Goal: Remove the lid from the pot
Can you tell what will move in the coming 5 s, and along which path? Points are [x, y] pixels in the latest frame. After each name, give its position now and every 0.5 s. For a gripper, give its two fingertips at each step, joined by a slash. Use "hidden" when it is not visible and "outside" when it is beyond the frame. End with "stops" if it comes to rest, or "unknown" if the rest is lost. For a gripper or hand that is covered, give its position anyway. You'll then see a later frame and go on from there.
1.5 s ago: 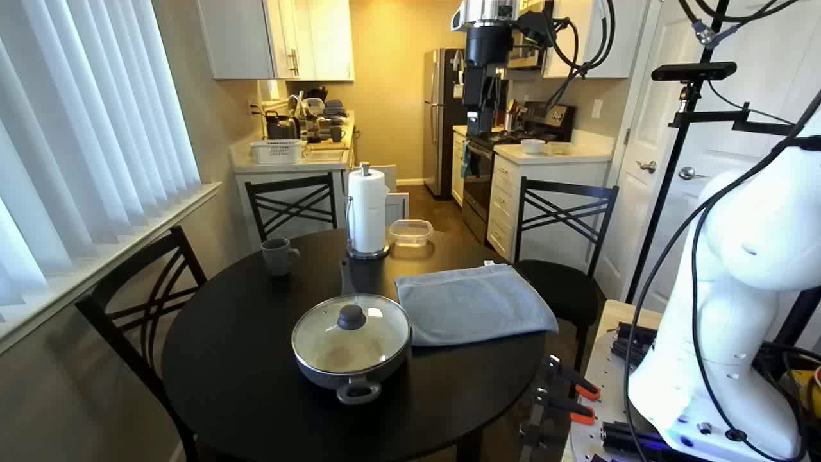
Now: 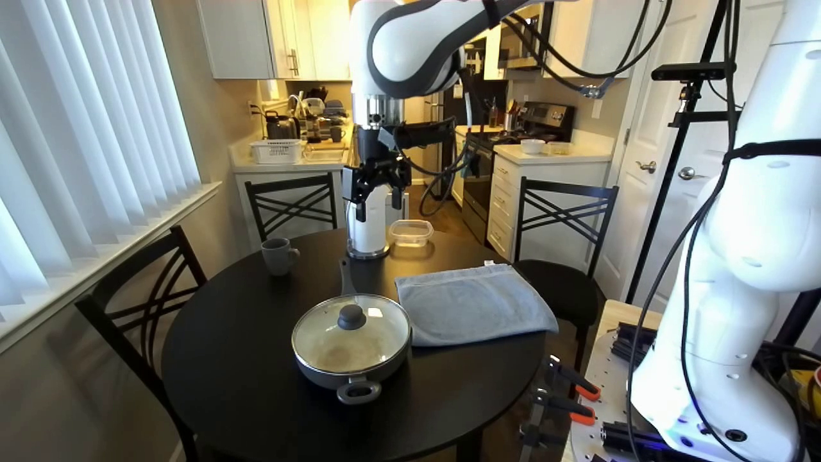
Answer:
gripper: [396, 208]/[363, 220] [383, 223]/[349, 235] [387, 239]/[354, 254] [380, 296]/[349, 319] [370, 308]/[337, 328] [374, 304]/[341, 320] [373, 306]/[339, 321] [372, 306]/[338, 321] [368, 309]/[334, 324] [359, 313]/[338, 322] [359, 313]/[338, 322]

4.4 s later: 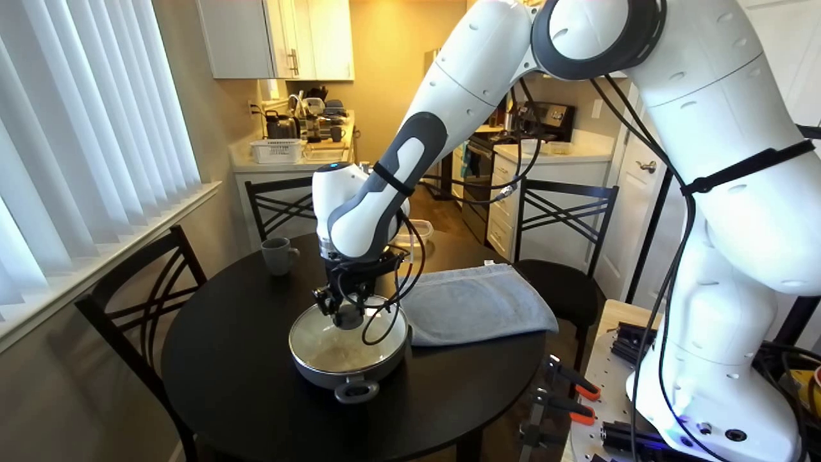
glass pot lid with knob: [348, 332] [348, 332] [348, 328] [363, 312] [412, 294] [446, 296] [464, 302] [463, 307] [462, 312] stops
gripper: [360, 314]/[338, 323] [359, 313]/[338, 322] [358, 309]/[337, 318] [374, 293]/[353, 300] [422, 279]/[402, 283] [461, 286]/[440, 285] [476, 292]/[455, 291] [473, 297]/[453, 296] [470, 304]/[451, 301] [468, 298]/[438, 293] [455, 286]/[423, 281]

